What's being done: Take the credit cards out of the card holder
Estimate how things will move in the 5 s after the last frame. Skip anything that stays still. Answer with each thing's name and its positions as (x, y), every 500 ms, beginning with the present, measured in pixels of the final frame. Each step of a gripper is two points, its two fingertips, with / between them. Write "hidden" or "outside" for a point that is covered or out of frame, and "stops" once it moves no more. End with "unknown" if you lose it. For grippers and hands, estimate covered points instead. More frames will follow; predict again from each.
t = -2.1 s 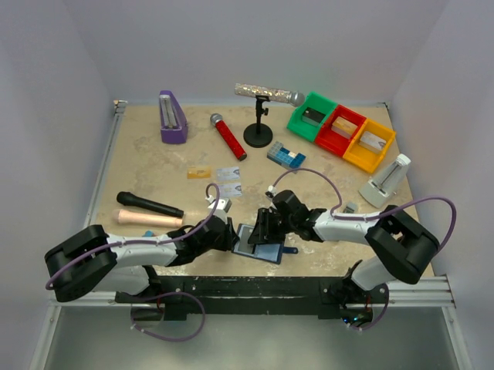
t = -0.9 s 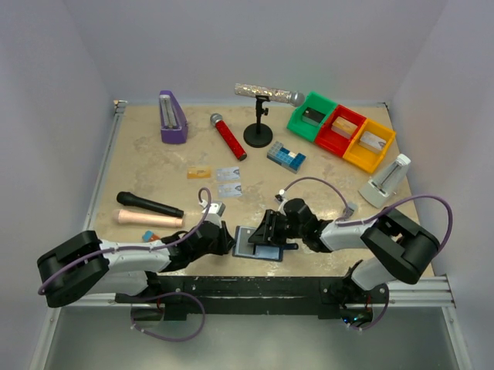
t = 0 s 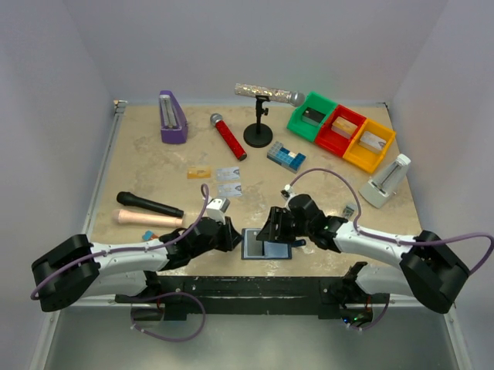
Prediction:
robot's right gripper: (257, 238)/(267, 240) (253, 244)/(262, 246) (253, 243)/(262, 245) (254, 245)/(261, 246) (253, 243)/(260, 245) (249, 241)/(256, 244) (248, 241)/(255, 244) (247, 242)/(253, 244) (247, 243)/(252, 245) stops

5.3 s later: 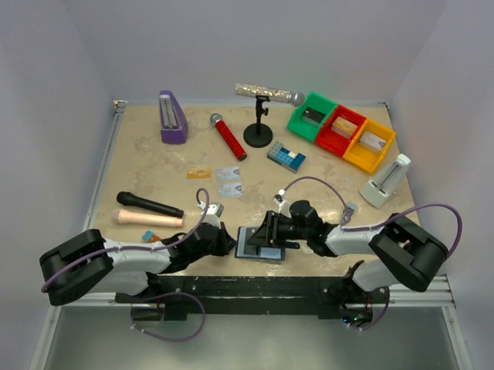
black credit card: (252, 242) (256, 243) (258, 243) (260, 242) (267, 234) (272, 254) (271, 269) (269, 271) (267, 266) (262, 232) (258, 199)
robot's left gripper: (237, 242)/(237, 242) (235, 243)/(235, 243) (234, 243)/(234, 243) (233, 243)/(233, 243) (228, 239)/(229, 239) (232, 221)/(241, 231) (251, 246)/(252, 260) (257, 256)/(257, 263) (259, 265)/(259, 265) (255, 242)/(255, 242) (252, 196)/(252, 196)
robot's right gripper: (248, 243)/(253, 244) (252, 244)/(257, 245) (256, 245)/(259, 245) (260, 245)/(260, 245) (269, 241)/(269, 241) (274, 250)/(274, 250) (276, 270)/(276, 270) (274, 273)/(274, 273) (272, 272)/(272, 272) (276, 268)/(283, 252) (294, 249)/(306, 236)

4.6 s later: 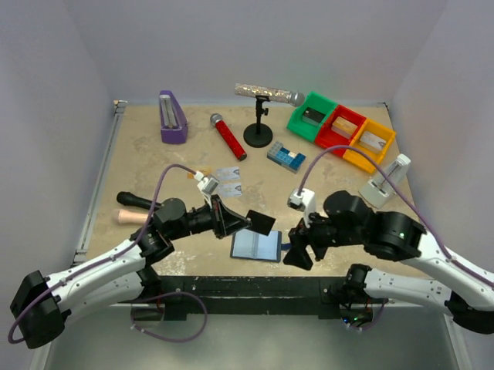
black credit card: (260, 223) (257, 190) (254, 179) (258, 175) stops
robot's left gripper: (251, 222)/(251, 222) (252, 190)/(252, 190) (250, 177)/(250, 177) (254, 175)/(254, 175) (253, 176)/(257, 173) (250, 176)/(256, 171) (229, 177)/(241, 168) (224, 232)/(234, 230) (223, 240)/(231, 238) (230, 239)/(239, 238) (234, 239)/(247, 237)
robot's right gripper: (284, 260)/(293, 244) (293, 249)/(306, 237) (290, 246)/(302, 234) (287, 245)/(299, 233) (286, 245)/(299, 233) (284, 244)/(298, 233) (283, 239)/(303, 230) (281, 238)/(297, 236) (282, 243)/(292, 242) (284, 247)/(289, 247) (285, 247)/(285, 247)

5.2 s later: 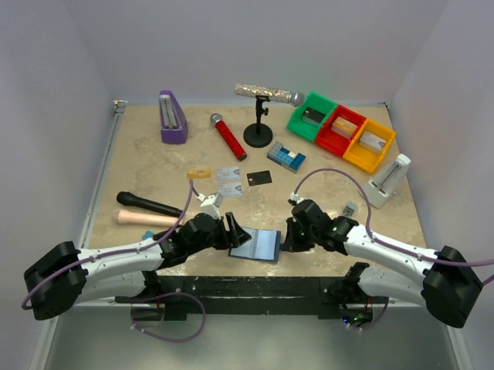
robot's left gripper: (237, 237)/(251, 235) (234, 243)/(248, 241) (233, 244)/(247, 242) (240, 244)/(252, 243) (250, 243)/(261, 244) (263, 243)/(275, 246) (253, 238)/(266, 241) (250, 232)/(265, 236) stops

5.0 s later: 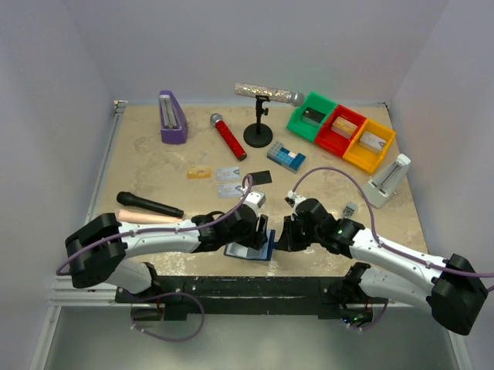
robot's left gripper: (253, 234)/(268, 239) (250, 235)/(263, 240) (245, 231)/(257, 235) (231, 232)/(244, 236) (221, 229)/(235, 232) (238, 227)/(241, 227) (240, 231)/(241, 231) (234, 238)/(234, 238) (235, 240)/(235, 240) stops
robot's right gripper: (277, 247)/(277, 247) (277, 247)/(277, 247) (277, 247)/(277, 247) (278, 246)/(278, 246) (280, 241)/(292, 239) (259, 238)/(263, 238) (246, 238)/(251, 239) (247, 242)/(253, 243) stops

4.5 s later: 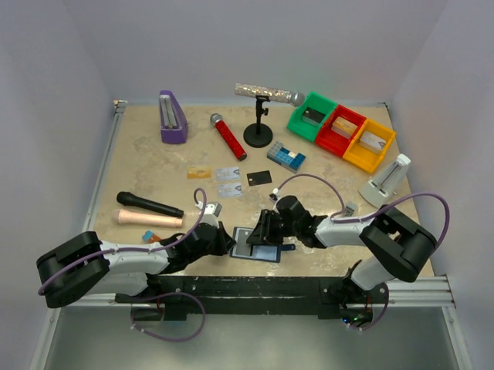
black credit card: (244, 243) (245, 242) (246, 240) (246, 241) (247, 242) (248, 242) (250, 243) (251, 242) (252, 242) (253, 243) (256, 242)

